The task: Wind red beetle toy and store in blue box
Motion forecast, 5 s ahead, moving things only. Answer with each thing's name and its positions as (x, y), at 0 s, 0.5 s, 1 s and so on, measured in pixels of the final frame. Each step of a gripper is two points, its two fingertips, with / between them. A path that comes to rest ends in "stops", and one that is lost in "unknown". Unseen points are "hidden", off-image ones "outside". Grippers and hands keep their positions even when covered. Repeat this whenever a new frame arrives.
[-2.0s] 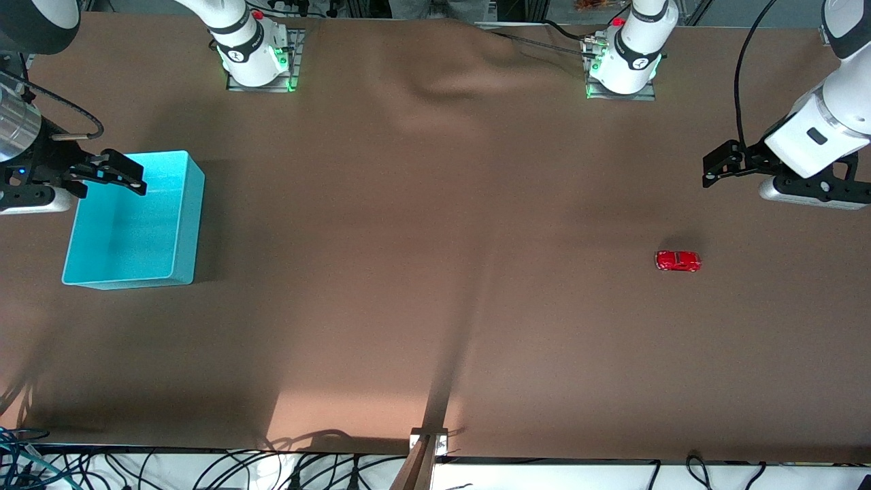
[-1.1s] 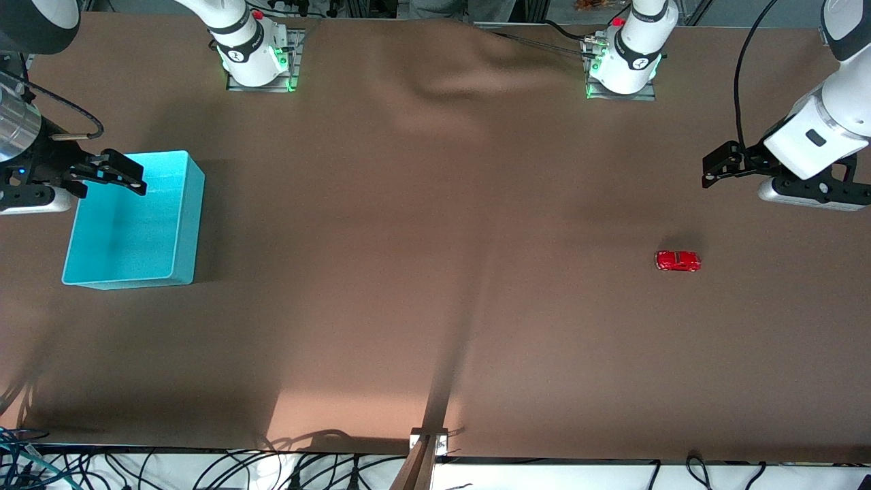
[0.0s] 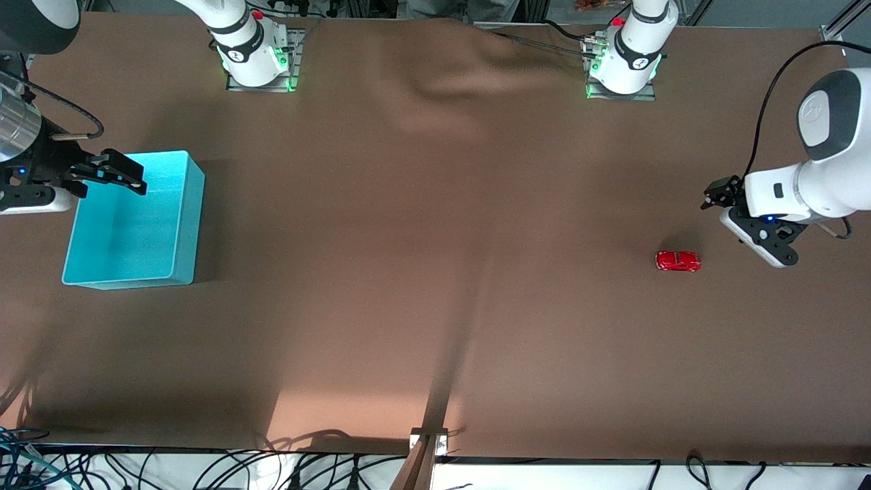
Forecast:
red beetle toy car: (678, 260) (678, 260) (678, 260) (678, 260) (678, 260) (678, 260) (692, 260) (705, 260) (710, 260) (712, 260) (631, 254)
robot's left gripper: (703, 220)/(733, 252) (692, 236)/(709, 272) (682, 246)/(688, 281) (677, 245)/(679, 278) (677, 255)/(677, 271) (677, 255)/(677, 271) (696, 255)/(697, 271) (706, 255)/(706, 271) (713, 256)/(714, 272) (717, 250)/(718, 277) (719, 248)/(721, 281)

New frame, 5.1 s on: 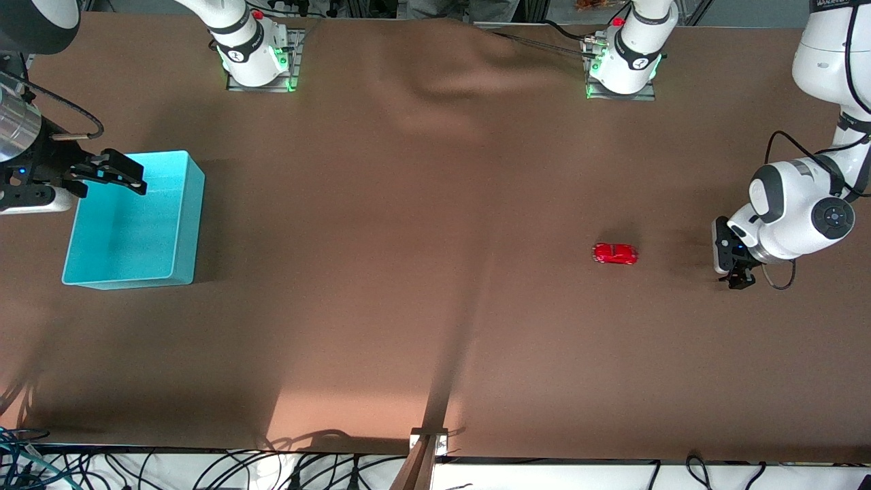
red beetle toy car: (615, 253) (480, 244) (389, 241) (351, 240) stops
robot's left gripper: (719, 248)/(721, 281) (730, 255)/(735, 290) (750, 248)/(768, 285) (736, 233)/(768, 270) (715, 210)/(763, 234) (715, 190)/(764, 204) (728, 176)/(781, 188) (728, 178)/(782, 191) (729, 174)/(783, 187) (741, 172)/(796, 182) (747, 171)/(806, 180)
robot's right gripper: (88, 192)/(141, 189) (88, 192)/(141, 189) (88, 192)/(141, 189) (88, 191)/(141, 189) (94, 193)/(146, 191) (144, 204)/(195, 205) (204, 215)/(248, 228) (263, 227)/(295, 252) (312, 226)/(336, 256) (321, 228)/(336, 260) (333, 226)/(345, 257)

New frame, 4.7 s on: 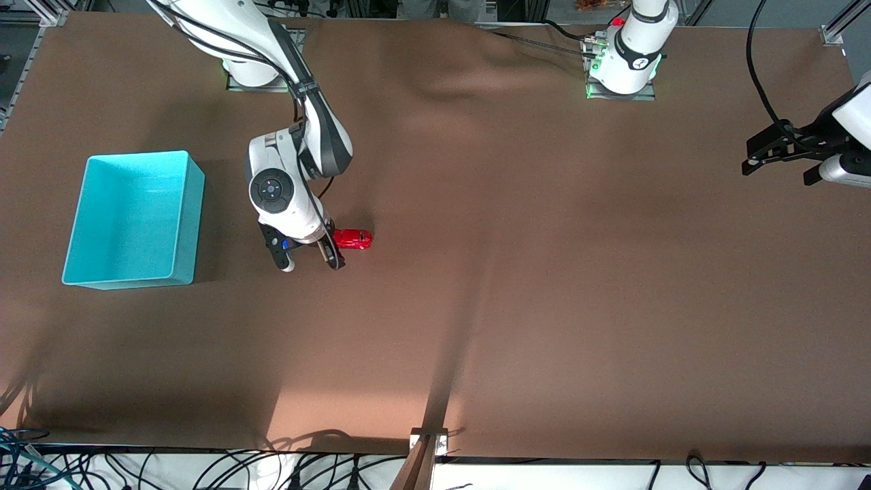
red beetle toy car: (350, 240) (350, 240) (351, 241) (355, 244) (321, 242) (237, 219) (157, 198) (111, 191) (129, 194) (148, 192) (159, 187)
robot's right gripper: (325, 226)/(338, 256) (336, 227)/(348, 257) (345, 234)/(352, 250) (345, 237)/(352, 252) (287, 232)/(297, 248) (207, 207)/(222, 220) (122, 193)/(140, 198) (108, 195)/(125, 199) (124, 191)/(136, 203) (147, 184)/(157, 197) (146, 176)/(158, 195)

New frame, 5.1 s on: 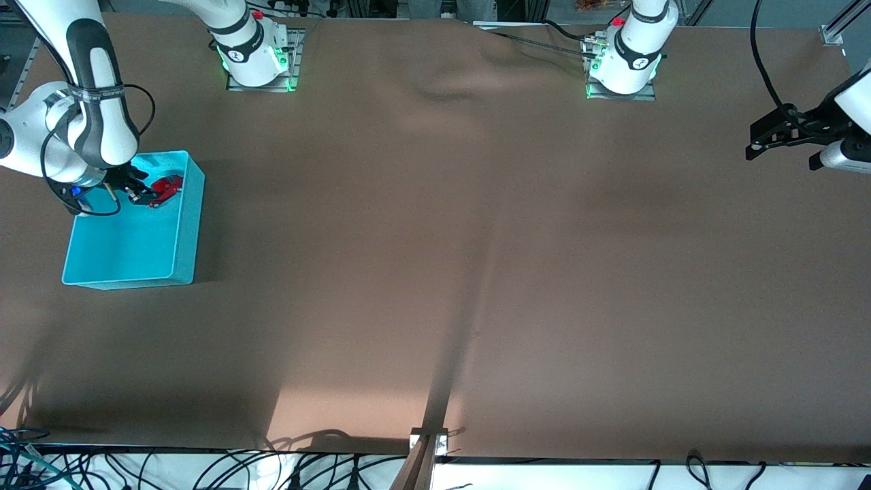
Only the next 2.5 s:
robot's right gripper: (144, 175)/(159, 196) (127, 187)/(148, 212) (80, 189)/(109, 211) (46, 169)/(87, 185) (61, 166)/(112, 171) (70, 172)/(123, 175)

